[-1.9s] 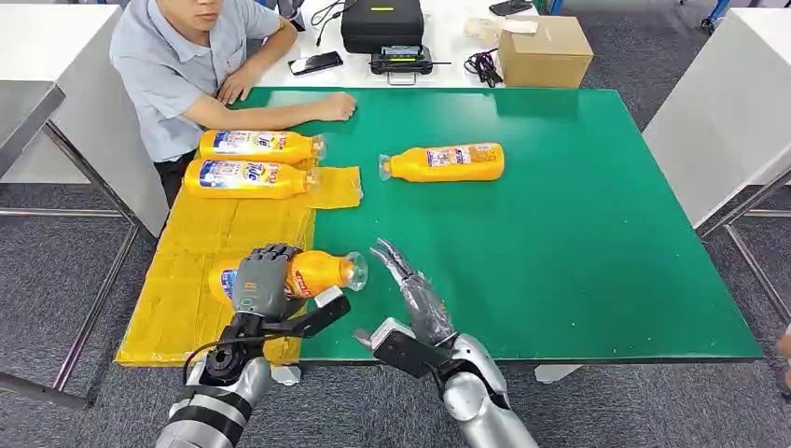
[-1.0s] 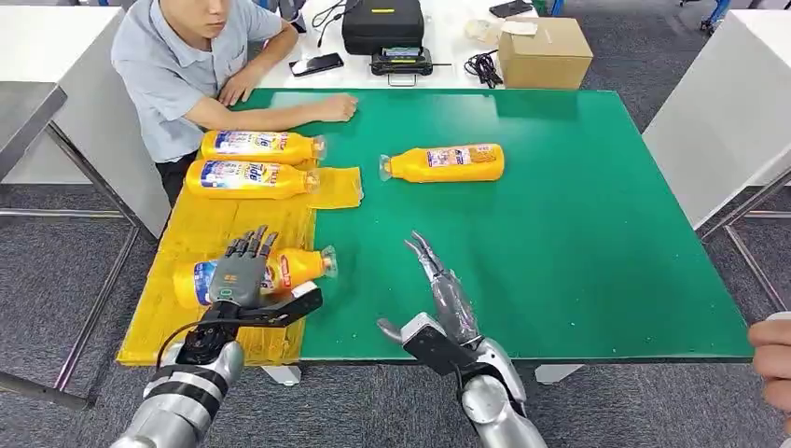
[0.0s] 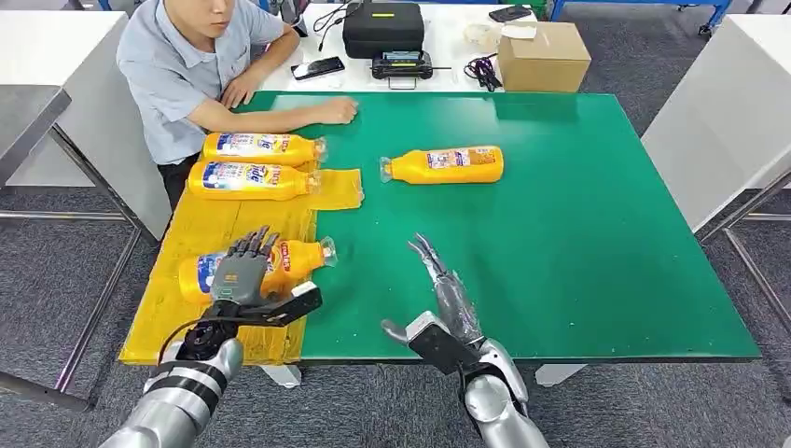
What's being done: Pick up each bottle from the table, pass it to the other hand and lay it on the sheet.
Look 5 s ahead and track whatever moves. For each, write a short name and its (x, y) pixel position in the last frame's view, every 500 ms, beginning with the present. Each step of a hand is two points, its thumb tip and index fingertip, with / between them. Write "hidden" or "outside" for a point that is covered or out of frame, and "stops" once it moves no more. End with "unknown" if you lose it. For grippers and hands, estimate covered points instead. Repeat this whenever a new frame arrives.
orange detergent bottle: (253, 269) (257, 267) (260, 266) (260, 266) (258, 266) (254, 258) (238, 218) (235, 210) stops
orange detergent bottle: (445, 162) (445, 162) (447, 180) (453, 224) (456, 258) (459, 281) stops
left robot hand: (285, 298)/(278, 233) (309, 285)/(282, 215) (327, 280)/(284, 206) (333, 288)/(283, 209) (340, 305)/(289, 226) (349, 324)/(299, 246) (365, 326)/(314, 237) (375, 322)/(324, 225) (383, 319)/(334, 219) (393, 318)/(345, 217) (400, 323)/(356, 222)
right robot hand: (382, 323)/(408, 241) (397, 315)/(433, 234) (428, 303)/(471, 227) (485, 284)/(530, 219) (528, 295)/(564, 232) (547, 319)/(571, 255) (516, 320)/(536, 254) (494, 314)/(509, 247) (485, 305)/(500, 236) (473, 304)/(489, 237) (472, 300)/(488, 240)
human hand (seated person's right) on the left: (351, 101)/(358, 109) (351, 99)/(358, 107) (361, 129)/(368, 140) (388, 207)/(392, 227) (353, 239)/(356, 266) (293, 232)/(294, 261) (288, 184)/(293, 215) (325, 94)/(332, 105) (334, 83)/(341, 88) stops

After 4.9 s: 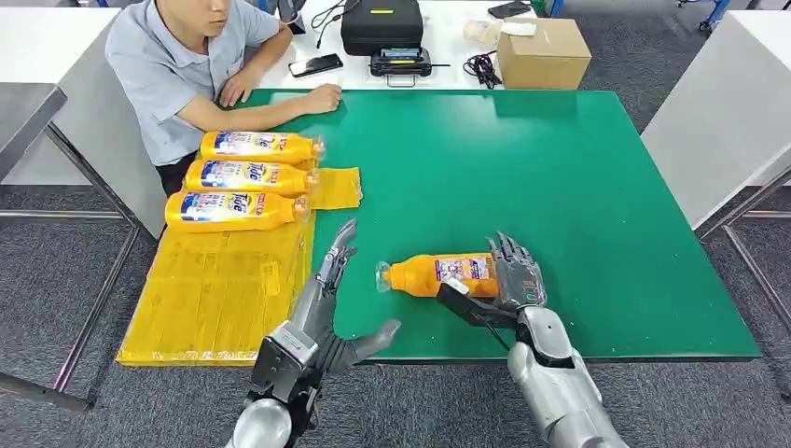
orange detergent bottle: (459, 276) (457, 270) (451, 260) (427, 244) (391, 253) (372, 261) (355, 270) (343, 274) (338, 265) (330, 260) (346, 279)
left robot hand: (399, 322)/(355, 220) (404, 330)/(362, 226) (397, 320)/(350, 223) (364, 304)/(341, 266) (382, 312)/(363, 275) (388, 309)/(361, 269) (385, 300)/(350, 258) (376, 292)/(340, 238) (369, 284)/(333, 240) (361, 279)/(327, 239) (356, 307)/(364, 252)
right robot hand: (472, 301)/(489, 238) (473, 298)/(484, 249) (470, 289)/(483, 247) (441, 288)/(459, 236) (412, 302)/(423, 243) (395, 313)/(403, 251) (379, 321)/(384, 259) (370, 324)/(373, 262) (363, 336)/(373, 255) (361, 342)/(370, 255) (377, 345)/(390, 278)

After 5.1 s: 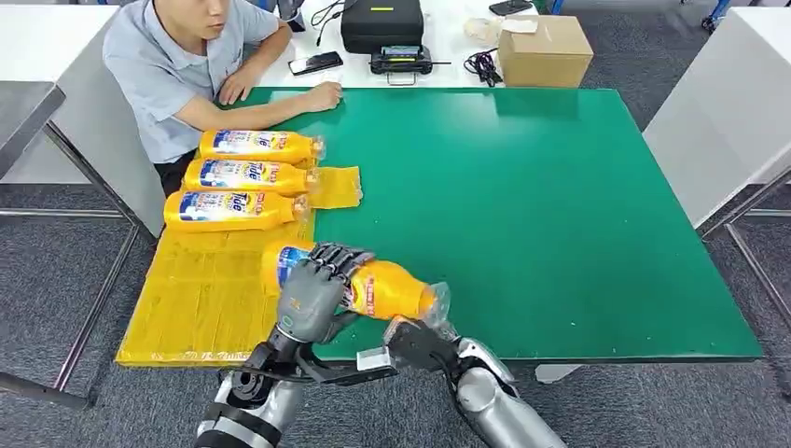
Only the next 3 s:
orange detergent bottle: (351, 283) (272, 256) (253, 258) (244, 261) (250, 268) (257, 275) (261, 280)
left robot hand: (355, 314)/(373, 255) (298, 282)/(282, 223) (279, 282)/(267, 224) (271, 285)/(261, 228) (276, 293)/(269, 233) (282, 301)/(277, 239) (285, 306)/(282, 243)
right robot hand: (381, 345)/(395, 283) (410, 342)/(430, 265) (427, 341)/(453, 266) (436, 340)/(467, 266) (434, 338)/(465, 264) stops

